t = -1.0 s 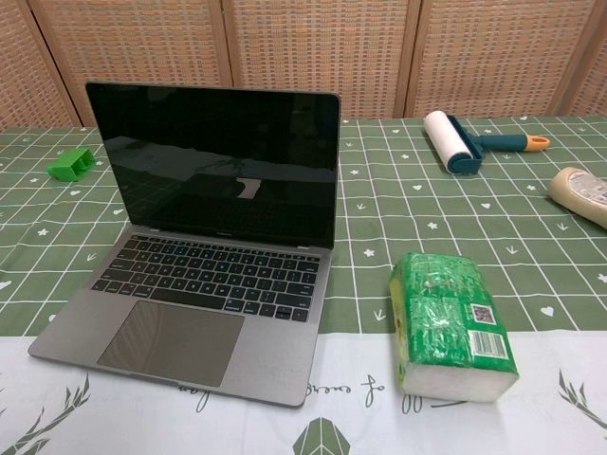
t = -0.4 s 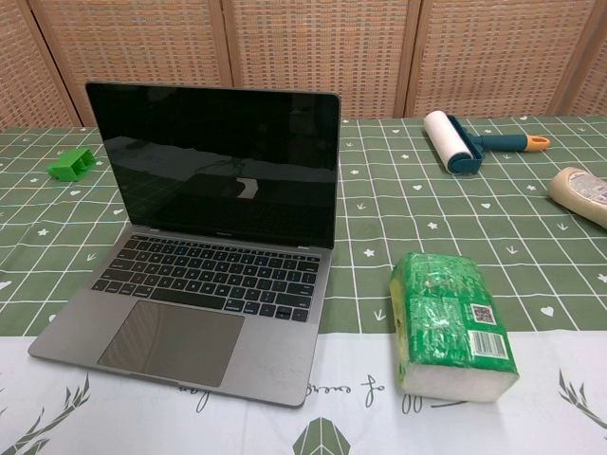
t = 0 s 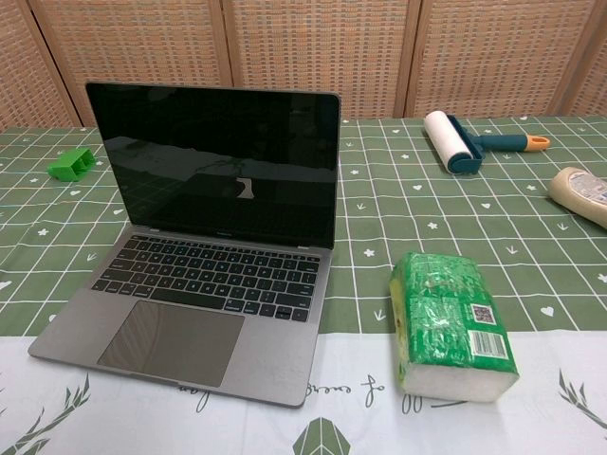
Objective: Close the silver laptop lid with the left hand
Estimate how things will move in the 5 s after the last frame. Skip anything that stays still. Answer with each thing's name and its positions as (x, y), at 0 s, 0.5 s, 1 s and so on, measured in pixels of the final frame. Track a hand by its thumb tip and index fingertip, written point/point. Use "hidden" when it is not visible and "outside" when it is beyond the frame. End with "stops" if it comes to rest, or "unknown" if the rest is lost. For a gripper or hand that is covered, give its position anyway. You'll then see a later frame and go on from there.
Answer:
silver laptop: (203, 241) (203, 241) (203, 241) (203, 241) (203, 241) (202, 242) (199, 245) (194, 255) (189, 275) (184, 301) (184, 309)
left robot hand: outside outside (74, 2)/(144, 0) (165, 37)/(213, 65) (182, 51)/(220, 87) (177, 60)/(211, 94) (161, 56)/(202, 100) (139, 93)/(183, 131) (113, 132)/(162, 180) (108, 209)/(153, 262) (124, 272)/(162, 319)

